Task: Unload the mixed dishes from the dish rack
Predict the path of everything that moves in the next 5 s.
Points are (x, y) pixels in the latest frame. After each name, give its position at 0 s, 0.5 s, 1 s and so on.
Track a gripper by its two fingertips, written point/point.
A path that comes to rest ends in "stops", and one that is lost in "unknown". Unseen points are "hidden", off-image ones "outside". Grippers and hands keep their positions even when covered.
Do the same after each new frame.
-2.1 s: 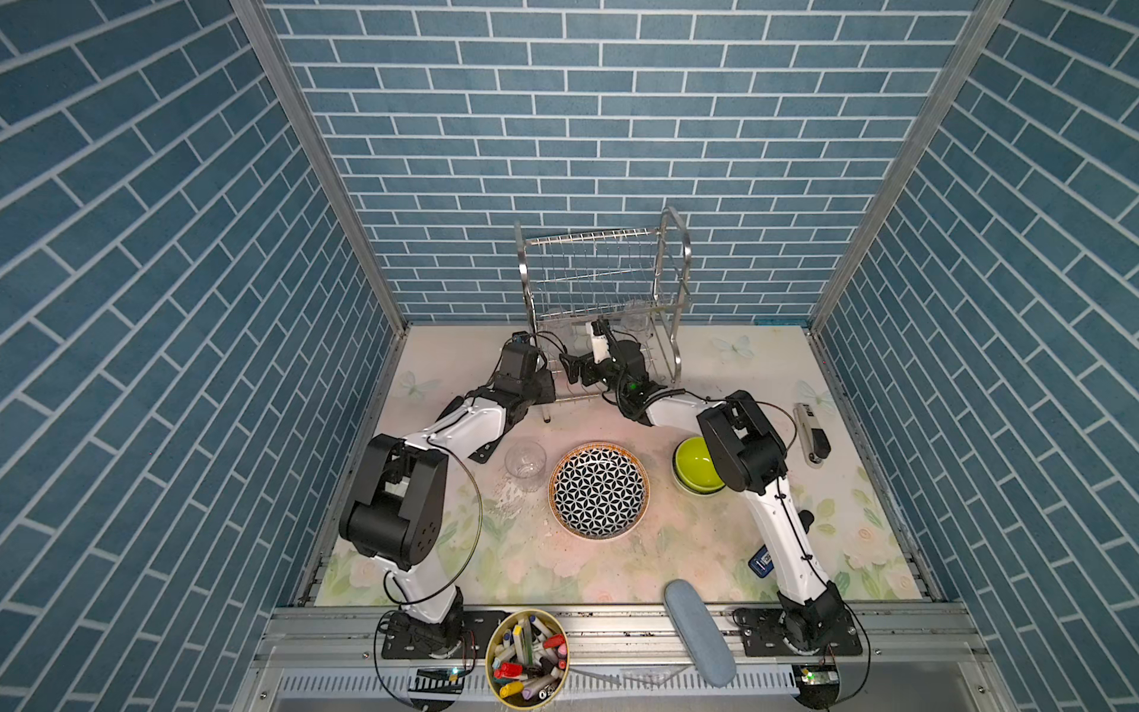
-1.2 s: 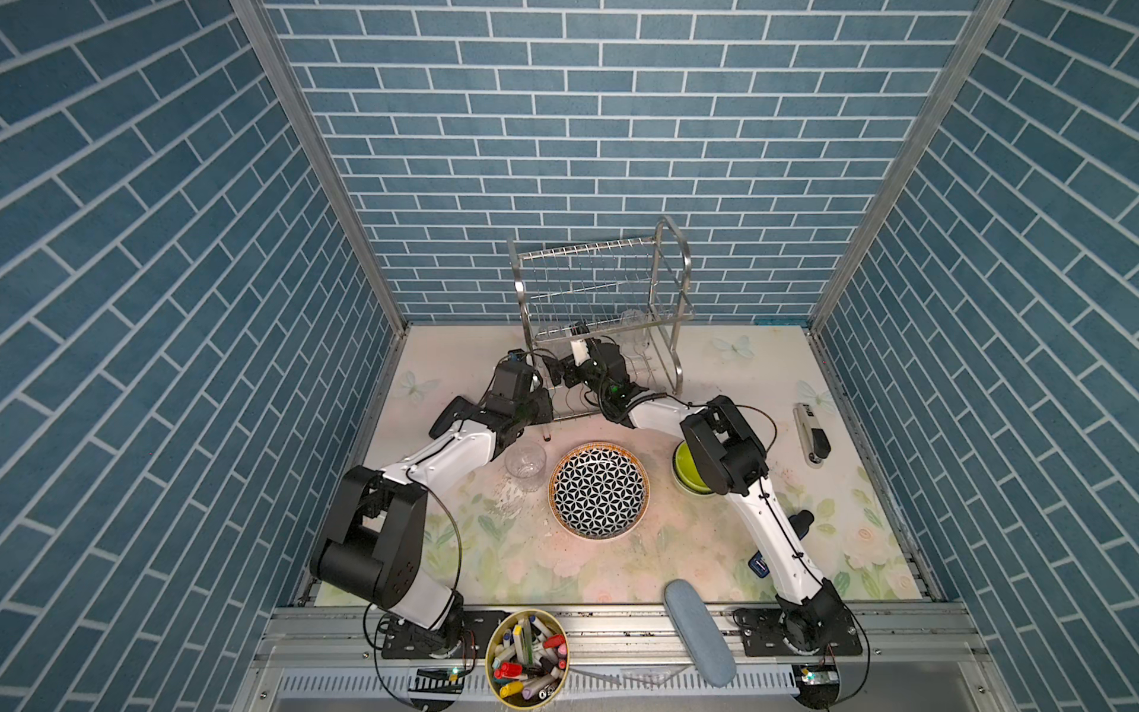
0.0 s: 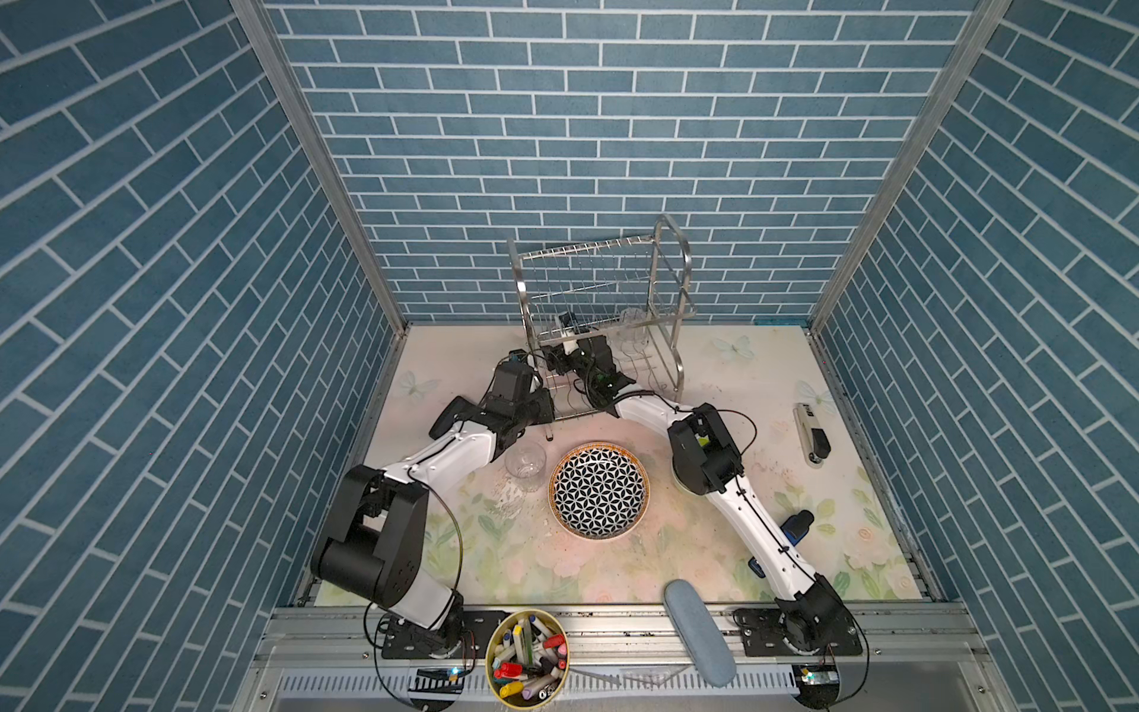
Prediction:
clear glass cup: (555, 358) (567, 370) (573, 377) (575, 386) (586, 401) (613, 403) (631, 401) (633, 393) (633, 389) (623, 389) (594, 402)
robot's left gripper: (544, 401)/(550, 400) (544, 401)/(549, 400) (536, 402)/(546, 400) (527, 390)/(544, 387) (503, 401)/(532, 393) (548, 429)/(584, 427) (606, 422)/(640, 424) (626, 408)/(645, 410) (637, 401)/(643, 401) (638, 397)/(642, 398) (603, 405)/(606, 406)
robot's right gripper: (539, 342)/(565, 330) (553, 362)/(579, 350) (553, 379)/(578, 369) (557, 389)/(579, 381) (565, 403)/(583, 398) (593, 397)/(606, 400) (620, 380)/(624, 392) (617, 375)/(617, 391) (618, 369)/(614, 386) (618, 364)/(611, 384) (621, 367)/(627, 380)

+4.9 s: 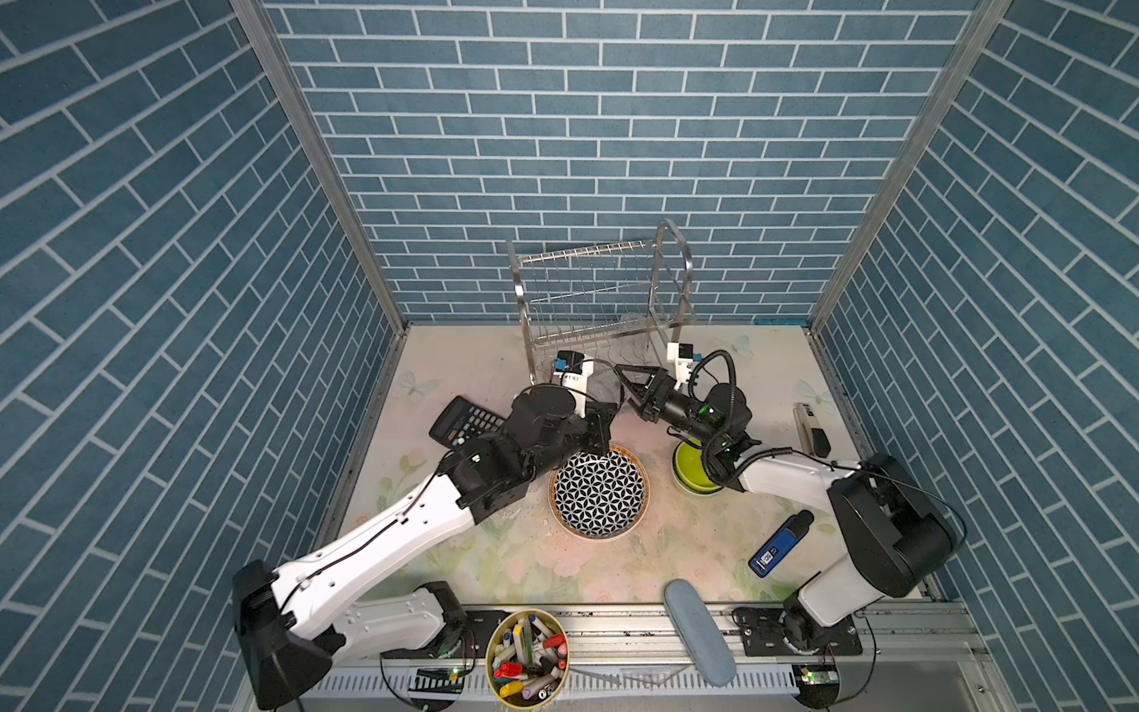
clear glass cup: (605, 392) (550, 445) (537, 493) (543, 504) (536, 509) stops
robot's left gripper: (614, 406)/(617, 407) (547, 454)/(550, 454) (529, 510)/(532, 511) (556, 515)/(559, 515) (552, 520)/(555, 521) (544, 521)/(548, 521) (551, 520)/(556, 520) (539, 490)/(566, 492) (509, 450)/(556, 449) (505, 423)/(549, 414) (527, 409)/(561, 401)
robot's right gripper: (616, 368)/(618, 383) (643, 364)/(666, 370) (645, 369)/(672, 374) (647, 370)/(674, 375) (648, 371)/(676, 375) (647, 372)/(675, 376) (646, 373)/(674, 377) (637, 384)/(669, 386) (601, 417)/(638, 400) (609, 395)/(644, 381) (612, 372)/(648, 361)

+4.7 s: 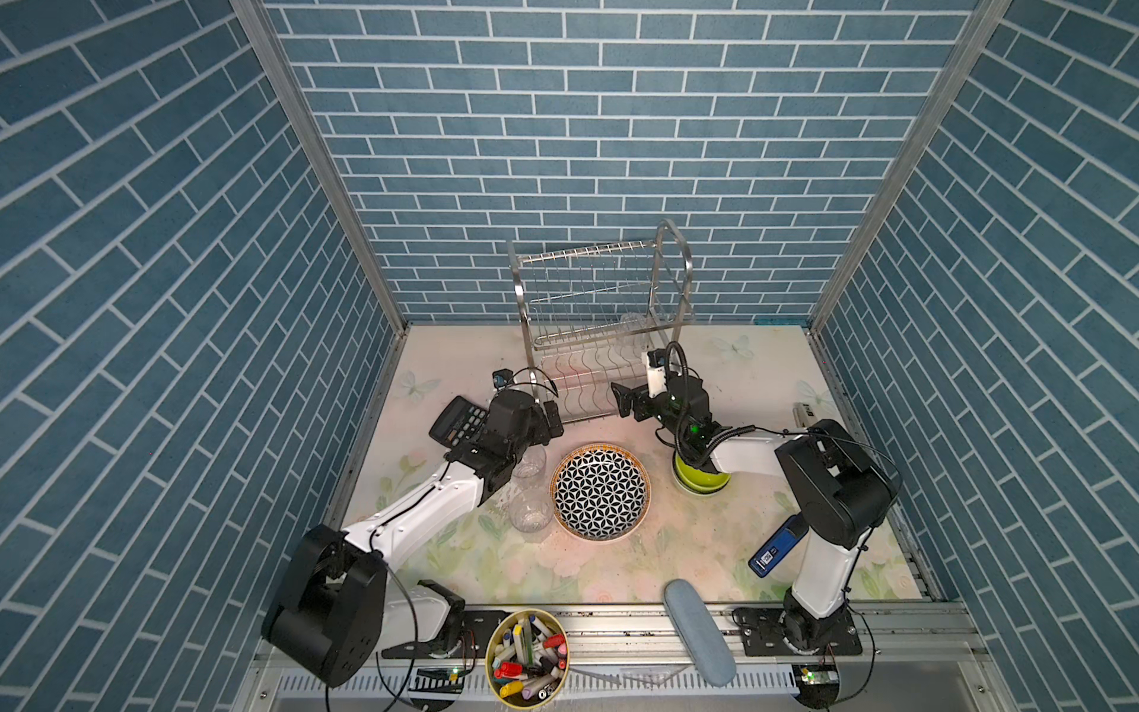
clear glass cup: (634, 329) (635, 328) (637, 326) (637, 326) (637, 326) (637, 326) (637, 326) (635, 330) (631, 338) (629, 350) (627, 360)
robot's left gripper: (514, 417)/(555, 407) (538, 401)/(561, 396) (546, 398)/(552, 397) (547, 397)/(552, 396) (548, 396)/(554, 395) (548, 396)/(554, 395) (548, 396)/(554, 395) (550, 396)/(555, 395) (549, 396)/(555, 395) (549, 395)/(555, 394) (543, 406)/(570, 402)
robot's right gripper: (612, 386)/(647, 373) (614, 366)/(650, 356) (613, 352)/(650, 344) (614, 340)/(651, 333) (612, 335)/(648, 328) (609, 327)/(645, 320) (610, 322)/(644, 315) (617, 320)/(644, 315) (617, 325)/(644, 320) (619, 333)/(644, 333) (618, 341)/(637, 348)

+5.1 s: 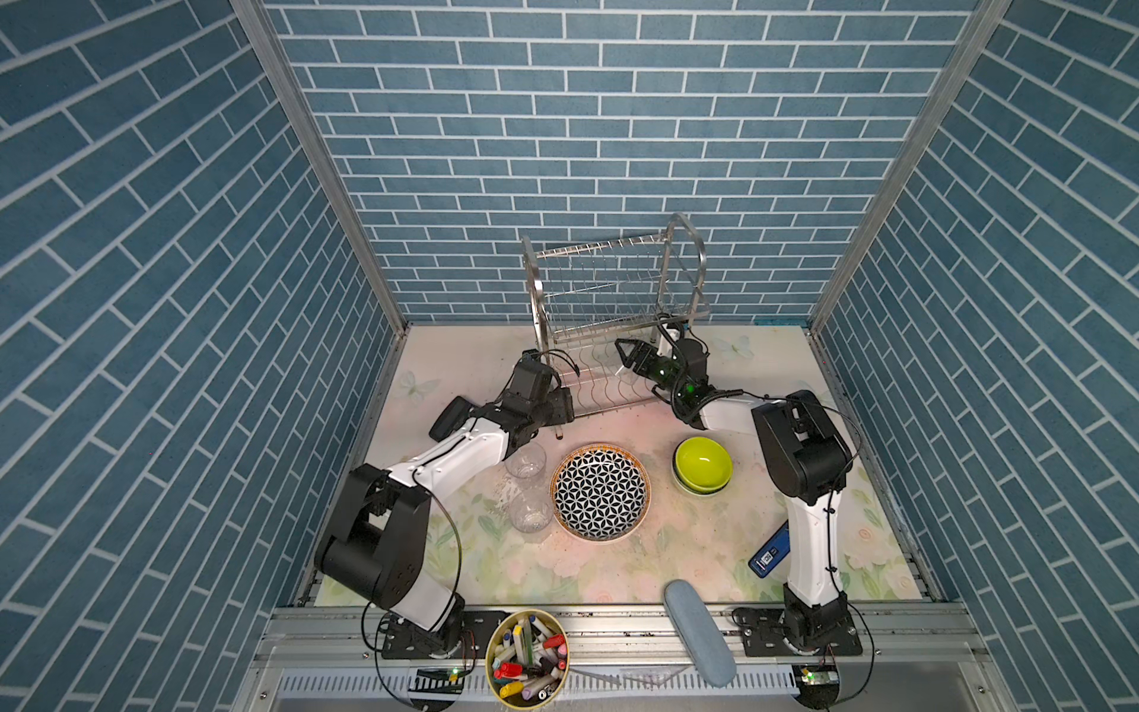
clear glass cup: (626, 361) (625, 363) (621, 372) (619, 374) (617, 374) (615, 374) (604, 374) (591, 393) (613, 445) (656, 498) (670, 513)
robot's left gripper: (541, 404)/(571, 399) (533, 408)/(568, 404) (554, 404)/(592, 403) (585, 402)/(616, 401) (609, 385)/(623, 385) (619, 386)/(622, 386) (609, 384)/(612, 385) (591, 394)/(593, 394) (622, 460)/(624, 461) (669, 504)/(671, 506) (681, 526)/(683, 528)
robot's right gripper: (618, 340)/(635, 349) (617, 339)/(627, 353) (612, 344)/(619, 359) (608, 347)/(613, 362) (606, 347)/(608, 363) (605, 345)/(606, 362) (603, 351)/(606, 372) (631, 360)/(642, 375) (673, 364)/(697, 377) (710, 375)/(740, 390) (719, 384)/(749, 400)

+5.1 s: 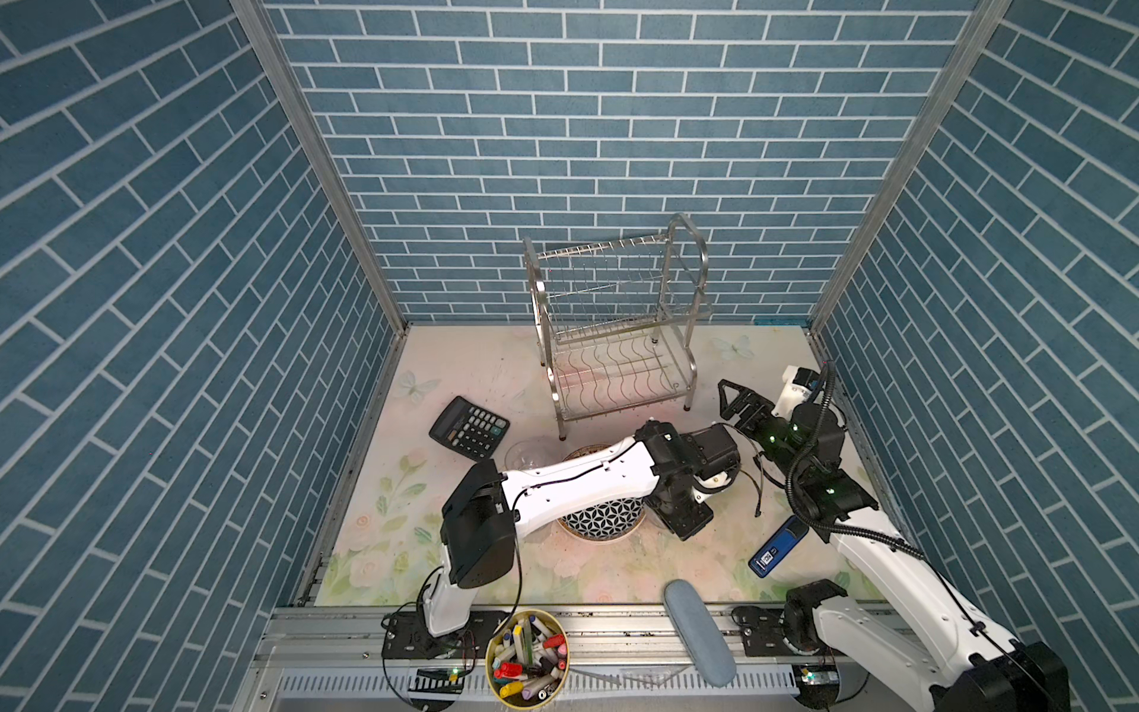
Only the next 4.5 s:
robot's left gripper: (684, 527)/(685, 529) (678, 536)/(679, 538) (677, 535)/(681, 540) (677, 526)/(686, 537) (641, 406)/(668, 429) (479, 382)/(536, 385) (428, 411)/(478, 408) (433, 426)/(478, 424) stops
robot's right gripper: (723, 383)/(753, 400) (736, 382)/(766, 402) (740, 382)/(769, 403) (744, 384)/(772, 405) (747, 388)/(783, 408) (765, 390)/(811, 404) (770, 408)/(818, 418) (775, 423)/(822, 434) stops

